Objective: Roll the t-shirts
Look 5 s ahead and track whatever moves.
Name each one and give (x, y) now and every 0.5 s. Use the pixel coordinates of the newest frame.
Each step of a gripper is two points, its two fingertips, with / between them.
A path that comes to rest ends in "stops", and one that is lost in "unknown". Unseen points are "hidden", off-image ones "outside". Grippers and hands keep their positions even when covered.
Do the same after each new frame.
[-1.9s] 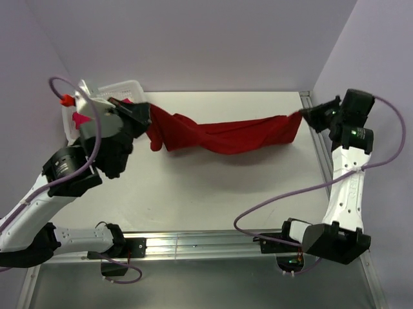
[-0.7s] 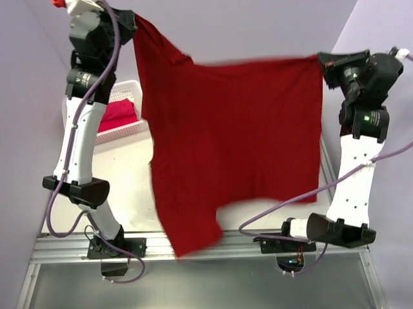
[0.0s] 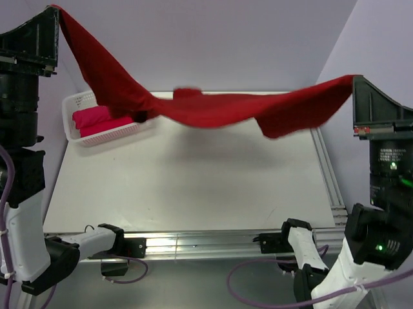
dark red t-shirt: (197, 100) (215, 141) (217, 163) (220, 162) (222, 160) stops
robot's left gripper: (55, 3)/(55, 3) outside (162, 53)/(162, 53) (175, 81)/(175, 81) (165, 80)/(176, 68) (161, 82)/(176, 69) (149, 164)/(168, 152) (146, 168)/(165, 156) (145, 171)/(164, 159) (147, 169)/(166, 157) (147, 166)/(166, 154)
robot's right gripper: (359, 69)/(359, 69) (358, 55)/(358, 55) (312, 113)/(312, 113) (294, 105)/(294, 105) (286, 84)/(287, 99) (298, 123)/(302, 134) (299, 184)/(301, 191) (304, 193)/(307, 202) (306, 190)/(309, 198) (308, 181)/(312, 192) (306, 186)/(309, 194)

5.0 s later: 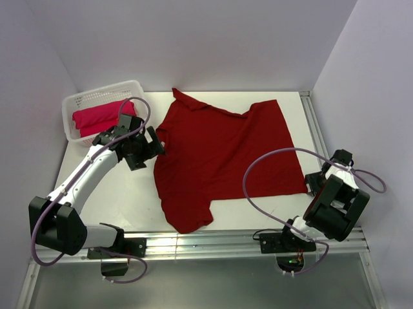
dark red t-shirt: (223, 160) (223, 160) (223, 160) (223, 160) (223, 160) (223, 160) (223, 160) (223, 158) (224, 150) (224, 145) (224, 141)
robot's left gripper: (147, 165)/(166, 154) (146, 166)/(165, 155) (156, 194)/(174, 184) (159, 222)/(177, 215) (163, 216)/(180, 209) (174, 216)/(185, 212) (178, 220)/(179, 219) (177, 208)/(177, 208) (175, 184)/(175, 184) (172, 167)/(172, 167) (169, 160)/(169, 160)
robot's right gripper: (306, 185)/(309, 194) (307, 190)/(307, 190) (306, 189)/(306, 189) (304, 186)/(304, 186) (302, 184)/(302, 184) (300, 184)/(300, 184) (300, 183)/(300, 183) (301, 183)/(301, 183) (307, 173)/(307, 173) (308, 163)/(308, 163) (305, 155)/(305, 155)

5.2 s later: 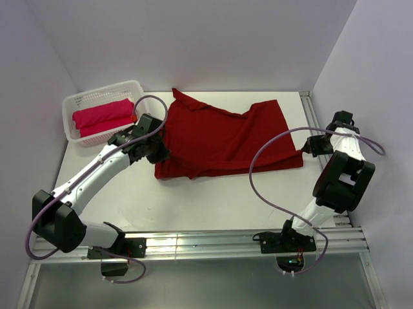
dark red t-shirt: (223, 141) (223, 140) (223, 140) (223, 140) (223, 140) (223, 140) (223, 140) (223, 140) (223, 136) (222, 141) (220, 153)
robot's left gripper: (168, 156)/(168, 156) (167, 156)/(167, 156) (166, 150)/(166, 150) (165, 145)/(170, 142) (159, 139)/(170, 131) (153, 165)/(165, 157) (154, 176)/(164, 169) (155, 180)/(165, 173) (157, 172)/(157, 172) (154, 158)/(154, 158) (156, 189)/(156, 189)
robot's right gripper: (303, 151)/(303, 151) (298, 147)/(298, 147) (297, 146)/(297, 146) (296, 142)/(296, 146) (295, 141)/(298, 150) (292, 160)/(295, 168) (295, 164)/(295, 164) (295, 164)/(295, 164) (296, 167)/(296, 167) (301, 157)/(301, 157) (299, 173)/(299, 173)

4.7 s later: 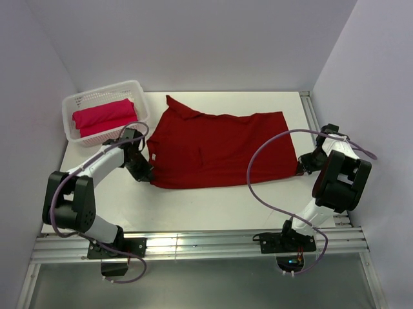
dark red t-shirt: (219, 149) (220, 156) (223, 167) stops
robot's left gripper: (153, 181)/(153, 181) (156, 196)/(156, 196) (152, 210)/(158, 206) (144, 189)/(163, 176) (158, 132)/(175, 121) (167, 119)/(180, 110) (169, 120)/(181, 112) (169, 119)/(182, 110) (171, 119)/(184, 111) (173, 118)/(179, 114) (175, 114)/(175, 114)
robot's right gripper: (298, 174)/(298, 174) (299, 180)/(299, 180) (304, 198)/(306, 201) (316, 173)/(321, 186) (303, 132)/(306, 144) (295, 113)/(297, 122) (288, 116)/(290, 124) (286, 120)/(288, 127) (286, 126)/(286, 127) stops

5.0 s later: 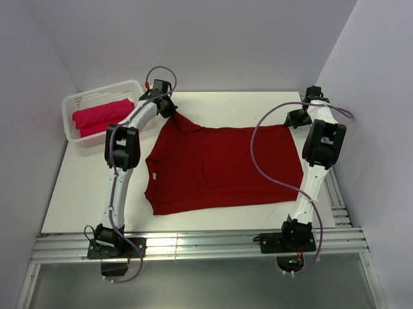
dark red t-shirt: (223, 167) (223, 166) (223, 165) (224, 167) (225, 169) (226, 169) (226, 169) (226, 170) (226, 173) stops
robot's left gripper: (175, 114)/(175, 114) (175, 109)/(175, 109) (175, 107)/(175, 107) (181, 119)/(181, 119) (178, 131)/(178, 131) (177, 139)/(177, 139) (175, 136)/(175, 136) (174, 136)/(174, 136) (173, 142)/(173, 142) (172, 143)/(172, 143) (169, 144)/(169, 144)
robot's right gripper: (285, 126)/(285, 126) (284, 126)/(284, 126) (283, 126)/(283, 126) (283, 126)/(283, 126) (282, 128)/(282, 128) (282, 129)/(282, 129) (284, 130)/(284, 130) (288, 131)/(288, 131) (291, 135)/(291, 135) (294, 135)/(294, 135) (295, 137)/(295, 137)

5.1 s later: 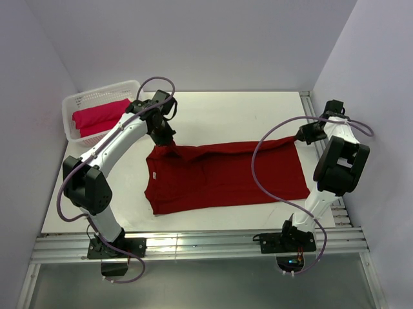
robot's left gripper: (169, 144)/(169, 144) (171, 146)/(171, 146) (169, 151)/(169, 151) (170, 159)/(170, 159) (170, 173)/(170, 173) (173, 176)/(173, 176) stops
robot's right gripper: (295, 138)/(295, 138) (298, 140)/(298, 140) (299, 148)/(299, 148) (300, 154)/(300, 154) (299, 159)/(300, 163) (282, 149)/(286, 157) (216, 174)/(221, 180) (189, 179)/(193, 184) (186, 186)/(191, 192) (179, 186)/(186, 187) (189, 188)/(196, 186)

